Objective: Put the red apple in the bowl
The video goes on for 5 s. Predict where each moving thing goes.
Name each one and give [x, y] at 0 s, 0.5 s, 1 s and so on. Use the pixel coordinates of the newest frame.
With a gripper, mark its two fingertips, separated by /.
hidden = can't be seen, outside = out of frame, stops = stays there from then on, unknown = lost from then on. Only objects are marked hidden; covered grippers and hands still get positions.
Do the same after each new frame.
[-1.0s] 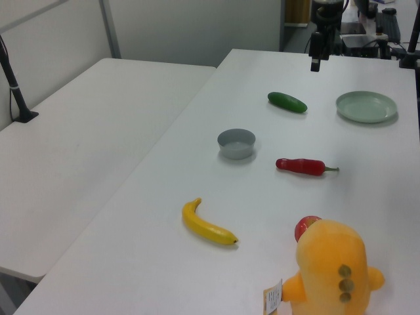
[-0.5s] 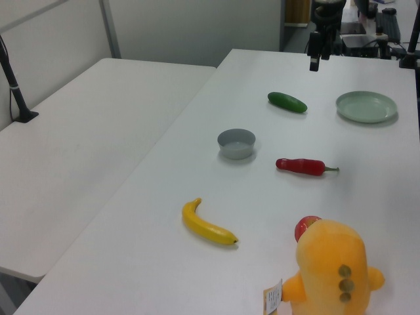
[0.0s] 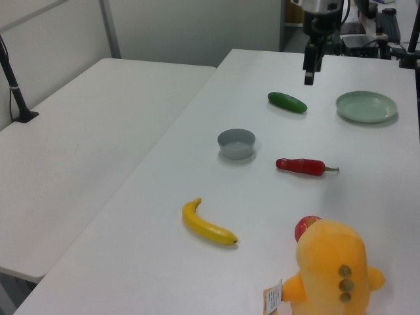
red apple: [312, 232] [312, 232] [312, 232] [312, 232] [312, 232] [312, 232] [310, 231] [301, 218] [278, 177] [266, 150] [257, 129]
gripper: [317, 72]/[310, 84] [294, 104]/[292, 119] [299, 153]/[300, 173] [311, 187]/[316, 210] [309, 210]/[315, 236] [309, 215]/[315, 241] [308, 220]/[313, 240] [300, 212]/[304, 230] [277, 168]/[276, 184] [267, 138]/[263, 152] [261, 119]/[253, 130]

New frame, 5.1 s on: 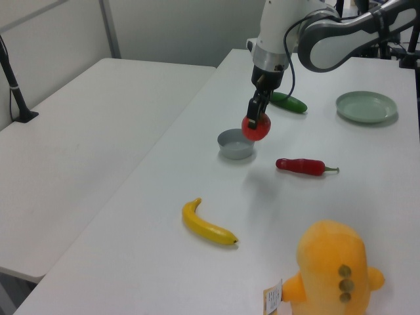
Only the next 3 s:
red apple: [256, 127] [247, 121] [242, 130] [242, 134] [234, 142] [239, 141] [240, 141]
gripper: [260, 116]/[252, 128] [252, 111]/[243, 121] [247, 121]/[237, 131] [247, 124]/[237, 135] [248, 120]/[235, 134] [264, 102]/[251, 117] [288, 79]/[273, 92]

